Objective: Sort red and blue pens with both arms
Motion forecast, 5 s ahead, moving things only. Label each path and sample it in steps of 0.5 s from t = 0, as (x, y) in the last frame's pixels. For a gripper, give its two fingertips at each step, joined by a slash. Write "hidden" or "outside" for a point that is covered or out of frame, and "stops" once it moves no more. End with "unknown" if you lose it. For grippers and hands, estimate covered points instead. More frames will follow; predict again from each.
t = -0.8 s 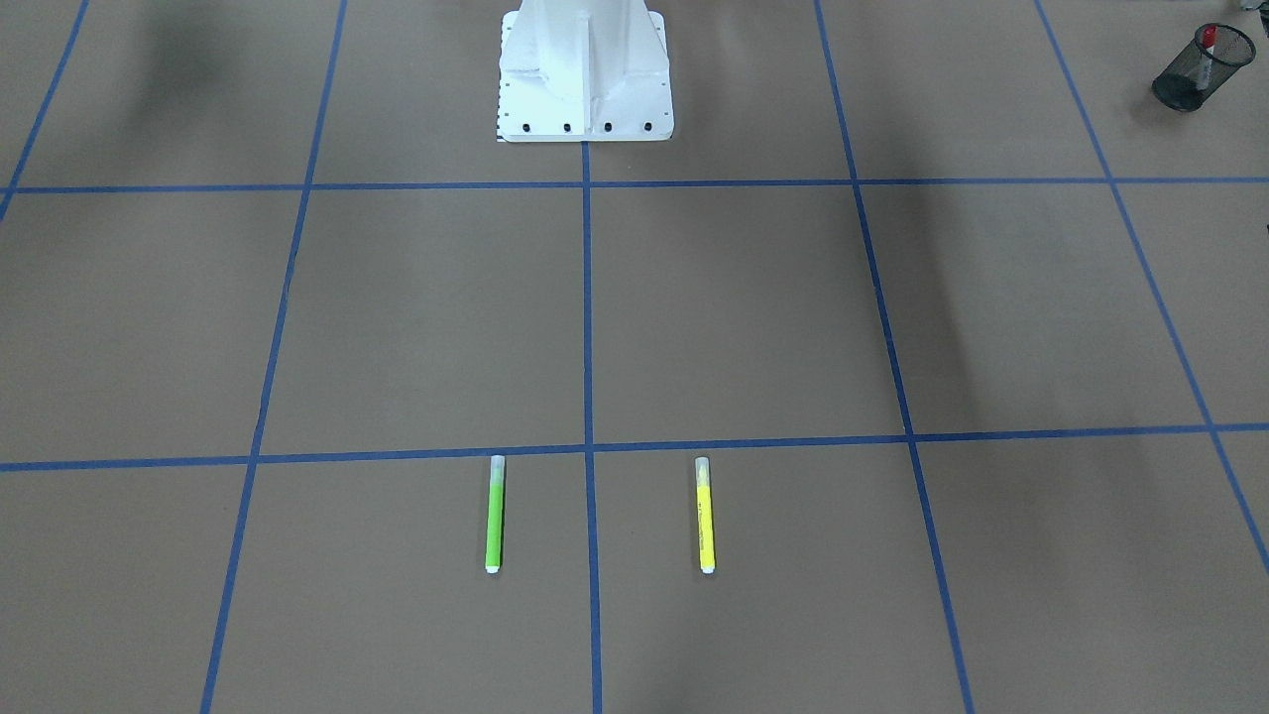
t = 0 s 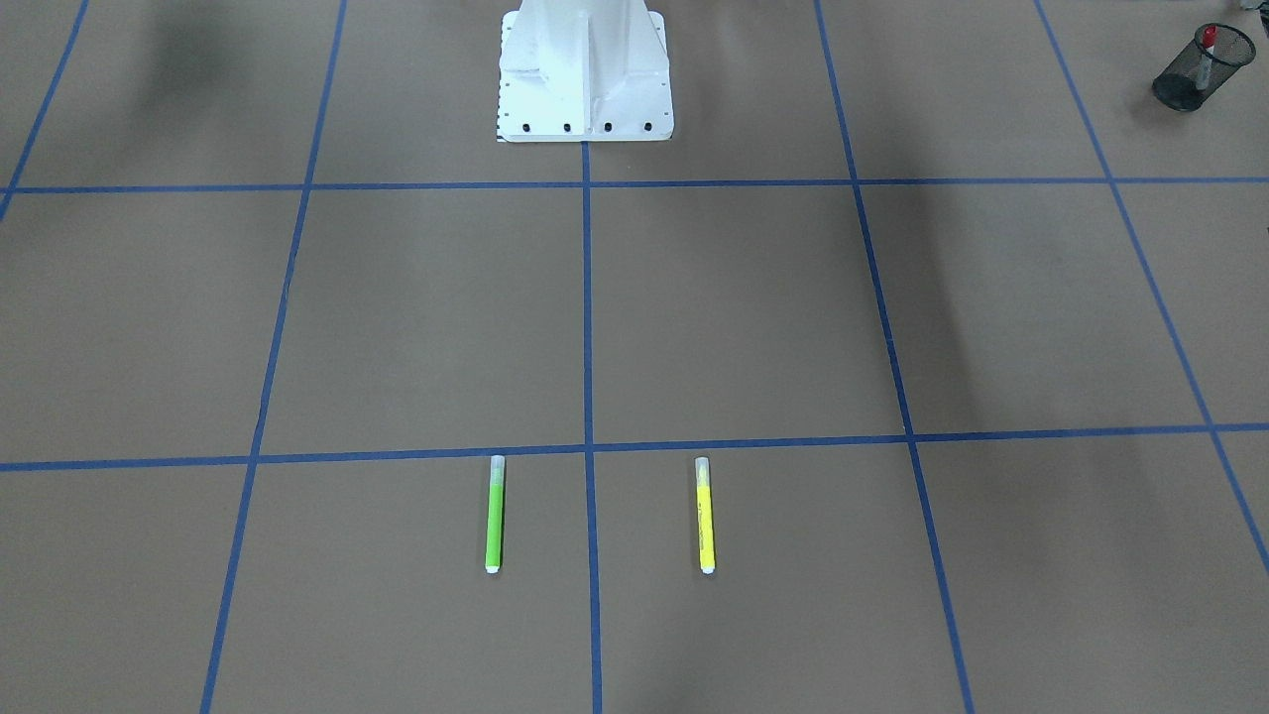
robot's left gripper: outside/(1253, 247) outside/(1253, 247) outside/(1252, 244) outside/(1246, 234) outside/(1245, 232) outside/(1245, 232) outside/(1245, 232) outside/(1242, 231) outside/(1231, 219) stops

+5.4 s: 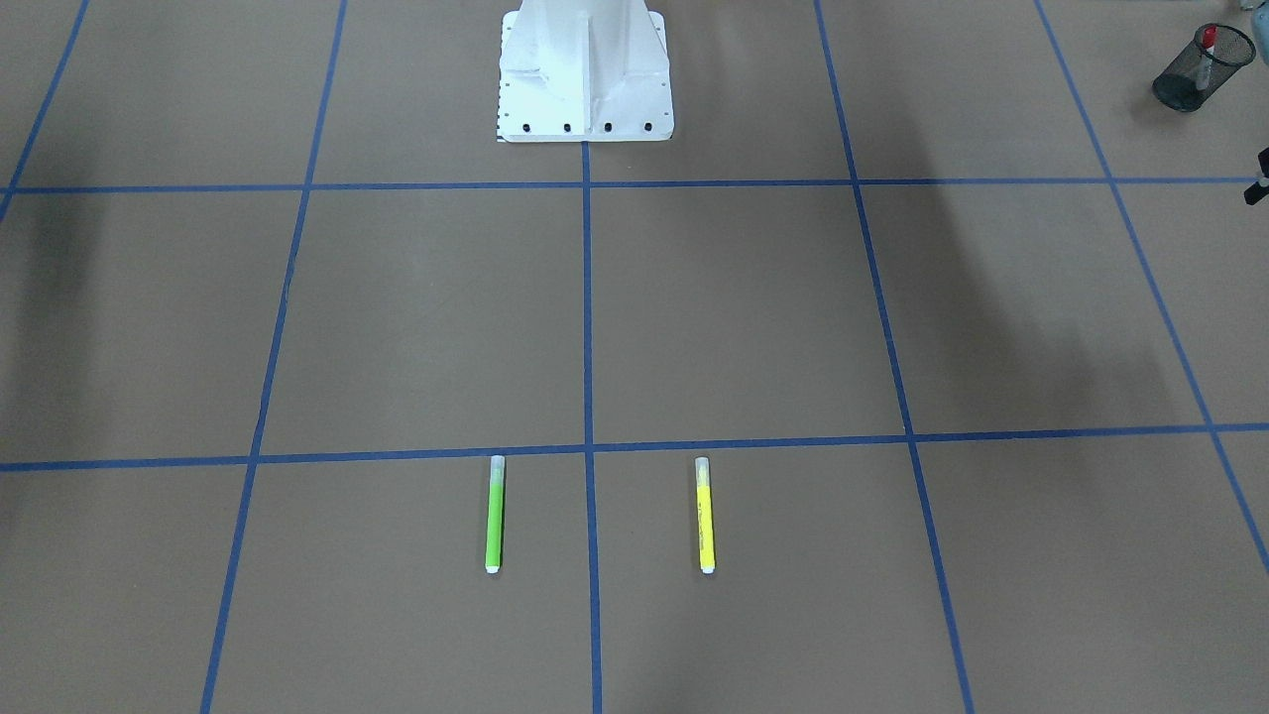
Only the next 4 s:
robot's left gripper: outside/(1226, 214) outside/(1226, 217) outside/(1231, 219) outside/(1243, 191) stops

